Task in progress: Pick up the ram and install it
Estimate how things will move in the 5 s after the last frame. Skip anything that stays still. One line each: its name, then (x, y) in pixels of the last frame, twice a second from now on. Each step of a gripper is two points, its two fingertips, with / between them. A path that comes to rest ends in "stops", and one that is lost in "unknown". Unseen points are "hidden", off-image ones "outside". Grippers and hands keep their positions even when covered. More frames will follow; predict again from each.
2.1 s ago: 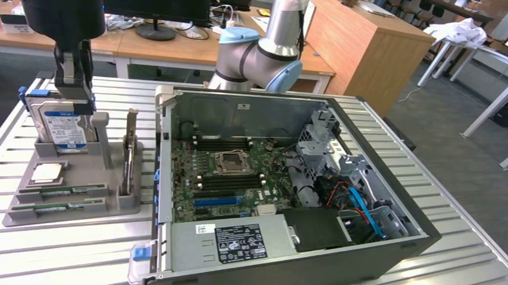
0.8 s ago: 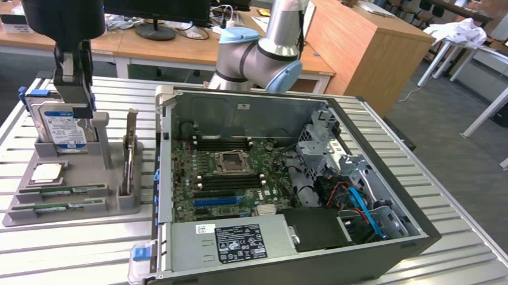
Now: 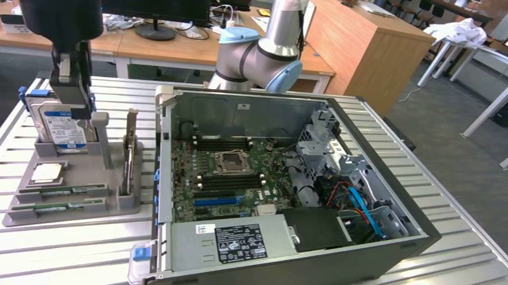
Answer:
gripper: (83, 109)/(81, 118) (79, 111)/(77, 120) (77, 113)/(75, 122) (76, 114)/(74, 123) (76, 115)/(74, 123) (76, 116)/(74, 124) (76, 116)/(74, 124) (77, 117)/(74, 125) (78, 125)/(76, 133) stops

